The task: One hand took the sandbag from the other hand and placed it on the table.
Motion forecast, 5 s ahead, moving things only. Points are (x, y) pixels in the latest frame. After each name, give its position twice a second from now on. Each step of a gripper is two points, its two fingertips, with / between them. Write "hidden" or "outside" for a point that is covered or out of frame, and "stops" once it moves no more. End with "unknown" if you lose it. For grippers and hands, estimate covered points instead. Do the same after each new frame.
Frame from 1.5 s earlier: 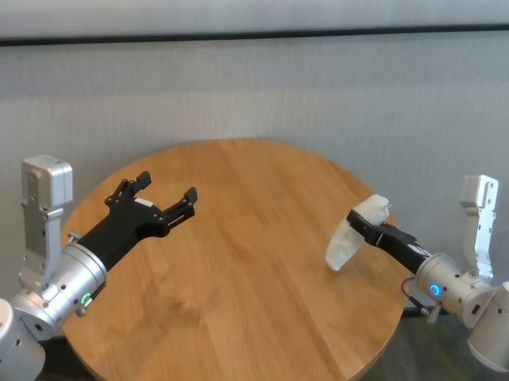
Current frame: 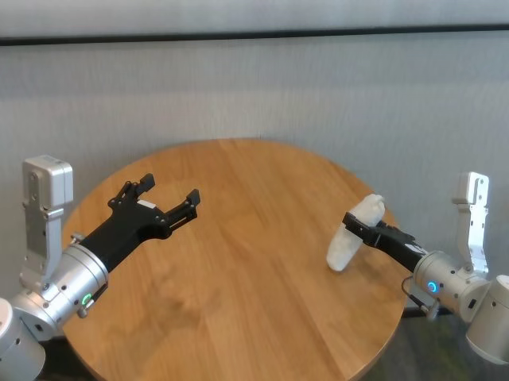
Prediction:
white sandbag: (355, 233) (361, 231) (367, 230) stops
robot's left gripper: (150, 165)/(193, 180) (150, 164)/(193, 180) (150, 164)/(193, 180) (150, 164)/(193, 180) (150, 164)/(193, 180) (150, 164)/(193, 180) (150, 164)/(193, 180) (148, 164)/(191, 179) (133, 163)/(178, 176) (113, 161)/(159, 171) (106, 160)/(153, 170)
robot's right gripper: (347, 210)/(374, 217) (345, 210)/(377, 217) (345, 210)/(377, 217) (345, 210)/(377, 217) (344, 209)/(376, 216) (330, 197)/(364, 201) (298, 179)/(335, 175) (268, 166)/(308, 157) (252, 156)/(293, 145) (234, 151)/(275, 139) (224, 151)/(265, 138)

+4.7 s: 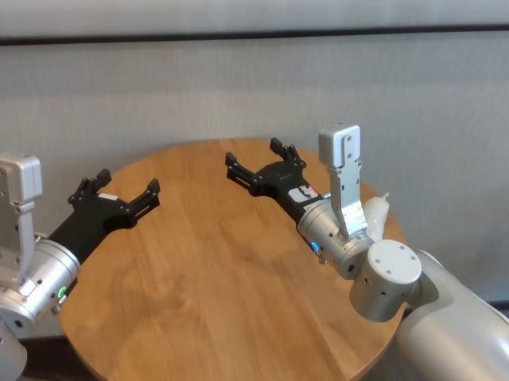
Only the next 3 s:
robot's right gripper: (229, 151)/(270, 138) (222, 152)/(263, 138) (219, 156)/(260, 142) stops

